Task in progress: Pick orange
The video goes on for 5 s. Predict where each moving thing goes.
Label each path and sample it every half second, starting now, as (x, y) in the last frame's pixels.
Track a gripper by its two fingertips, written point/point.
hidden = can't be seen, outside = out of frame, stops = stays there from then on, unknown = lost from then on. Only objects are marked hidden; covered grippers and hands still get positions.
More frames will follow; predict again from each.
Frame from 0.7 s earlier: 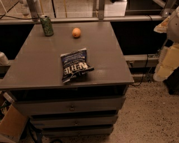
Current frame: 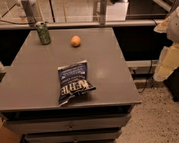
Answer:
orange: (76, 41) (76, 41) (76, 41) (76, 41) (76, 41) (76, 41) (76, 41) (76, 41) (76, 41) (76, 41) (78, 37)
robot gripper: (158, 79)/(155, 30) (145, 74)/(145, 26) (133, 69)/(135, 22) (119, 62)/(124, 20) (97, 53)/(105, 18) (80, 50)/(90, 21) (67, 50)/(79, 25) (65, 50)/(76, 28) (66, 51)/(76, 30) (70, 48)/(78, 34) (74, 42)/(80, 33)

